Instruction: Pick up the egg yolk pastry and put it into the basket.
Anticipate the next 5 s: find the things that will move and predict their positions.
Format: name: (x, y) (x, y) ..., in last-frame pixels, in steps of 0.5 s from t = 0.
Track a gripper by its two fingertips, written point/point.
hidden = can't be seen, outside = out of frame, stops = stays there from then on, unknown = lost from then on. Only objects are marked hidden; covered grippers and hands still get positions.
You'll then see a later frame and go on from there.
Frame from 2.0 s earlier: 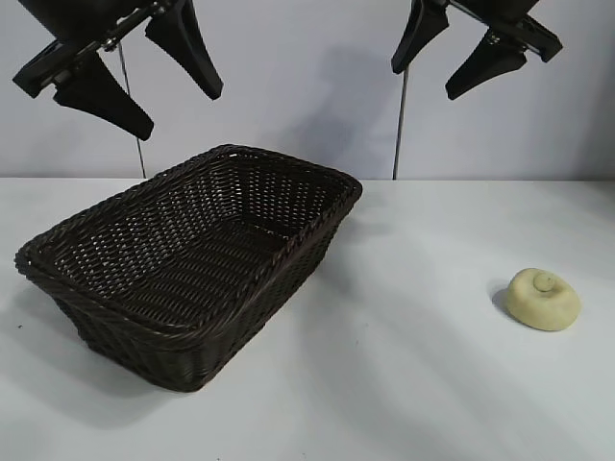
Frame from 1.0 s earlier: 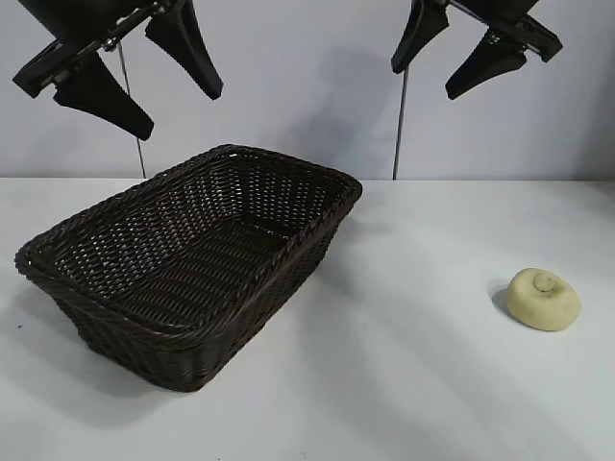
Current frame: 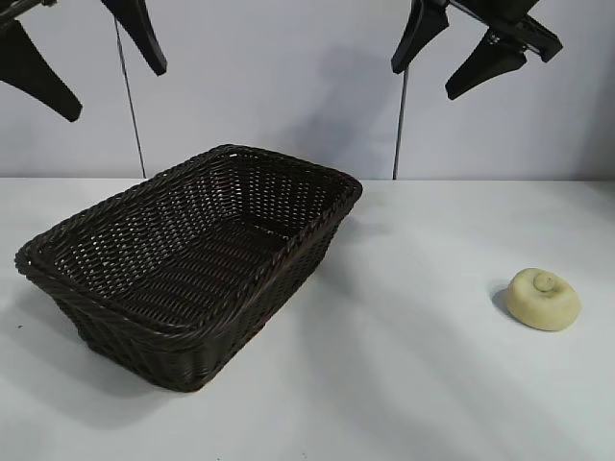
dark wicker basket: (189, 263) (189, 263) (189, 263) (189, 263) (189, 263) (189, 263) (189, 263) (195, 264) (208, 263) (240, 235) (226, 230)
left gripper: (75, 117)/(161, 72) (2, 133)/(94, 85) (5, 258)/(81, 190) (23, 305)/(116, 231) (39, 324)/(127, 248) (45, 354)/(123, 279) (58, 377)/(128, 306) (84, 350)/(108, 311) (94, 328)/(108, 303) (112, 297)/(125, 274) (77, 276)/(93, 264)

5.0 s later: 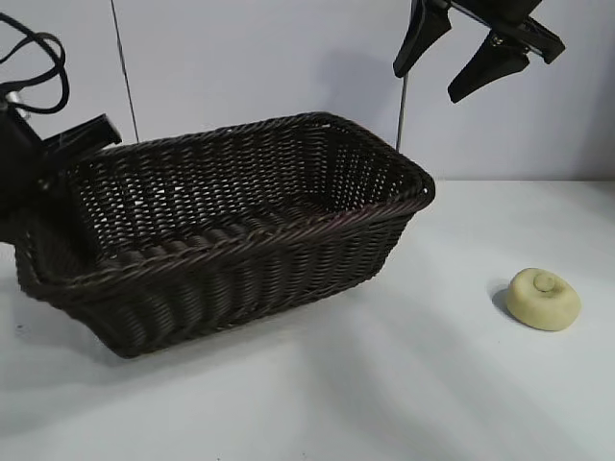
dark wicker basket: (226, 230) (231, 223) (242, 253) (277, 286) stops
left gripper: (77, 276)/(93, 264) (96, 237)/(110, 229) (118, 254)/(132, 248) (148, 278)/(163, 273) (147, 275)/(169, 269) (126, 270)/(180, 255) (105, 234)/(172, 217) (88, 168)/(160, 143) (121, 99)/(191, 50) (135, 87)/(203, 31) (132, 117)/(202, 63)

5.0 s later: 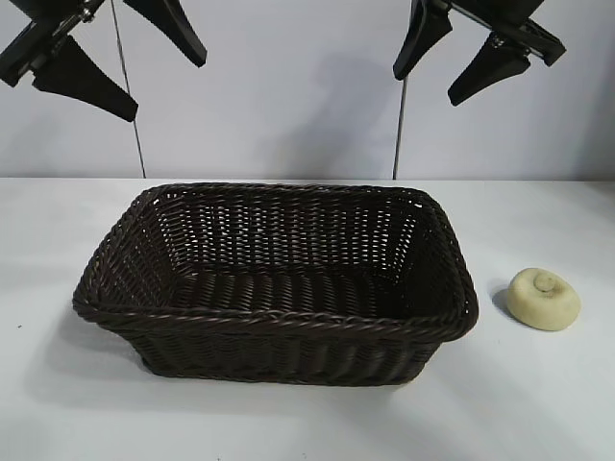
pale yellow egg yolk pastry: (543, 300) (543, 300) (543, 300) (543, 300) (543, 300) (543, 300) (543, 300) (544, 295) (550, 265) (548, 143) (508, 133)
left gripper: (132, 117)/(202, 63) (129, 115)/(199, 64) (118, 121)/(189, 75) (114, 125)/(186, 80) stops
right gripper: (398, 77)/(453, 103) (400, 80)/(456, 105) (431, 103)/(489, 122) (485, 133)/(546, 149) (520, 208)/(585, 225) (535, 262)/(601, 274) (521, 292)/(587, 305) (540, 297)/(574, 291) (548, 268)/(576, 258) (545, 145)/(578, 135) (504, 134)/(536, 127)

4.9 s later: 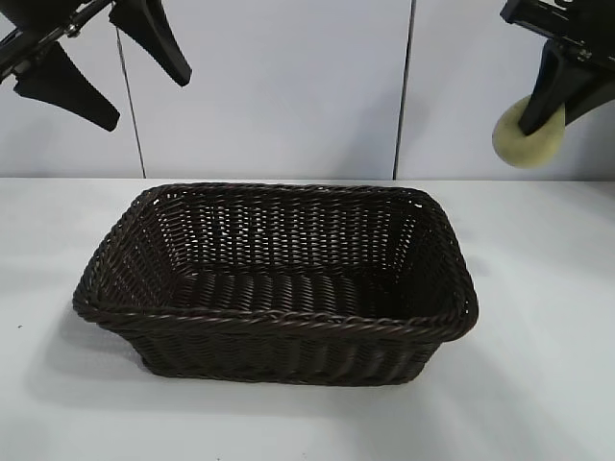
pale yellow egg yolk pastry: (528, 131) (444, 139) (350, 165) (325, 191) (319, 253) (319, 286) (319, 293) stops
right gripper: (525, 133)/(556, 125) (441, 141)/(472, 132) (348, 168)/(377, 158) (323, 195)/(351, 183) (315, 255)/(342, 244) (296, 270)/(349, 272) (319, 200)/(383, 214) (348, 150)/(415, 170) (357, 139)/(423, 161) (378, 125)/(444, 152) (385, 117)/(450, 146)

